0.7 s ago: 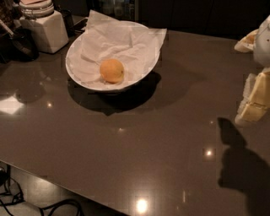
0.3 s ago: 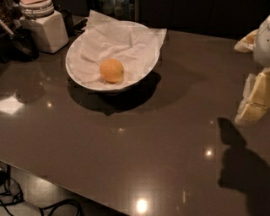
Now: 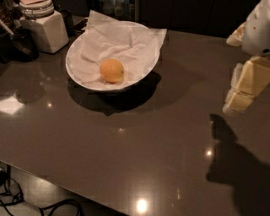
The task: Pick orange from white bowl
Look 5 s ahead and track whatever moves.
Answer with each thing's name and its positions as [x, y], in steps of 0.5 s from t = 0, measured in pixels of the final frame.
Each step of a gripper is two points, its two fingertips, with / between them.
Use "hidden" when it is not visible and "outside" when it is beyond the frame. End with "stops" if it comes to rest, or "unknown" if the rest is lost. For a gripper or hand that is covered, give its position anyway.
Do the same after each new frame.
robot gripper with yellow fingers: [230, 113]/[238, 84] [202, 97]/[208, 69] [183, 88]/[188, 61] [163, 83]/[167, 55] [136, 77]/[138, 50] [131, 75]/[133, 48] [121, 69]/[124, 45] [110, 65]/[115, 43] [106, 67]/[112, 46] [103, 69]/[111, 49] [103, 72]/[112, 52]

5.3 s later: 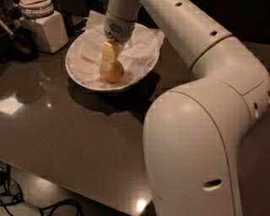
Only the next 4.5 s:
orange: [112, 70] [111, 71] [108, 70] [105, 70] [104, 70] [102, 68] [102, 65] [97, 63] [96, 62] [89, 64]
robot gripper with yellow fingers: [104, 74]/[113, 55] [105, 78]/[114, 58] [105, 80]/[114, 61] [104, 80]/[111, 64] [103, 78]/[109, 65] [101, 76]/[107, 64] [102, 73]/[107, 62] [99, 72]/[104, 60] [98, 73]/[103, 59] [91, 77]/[96, 61]

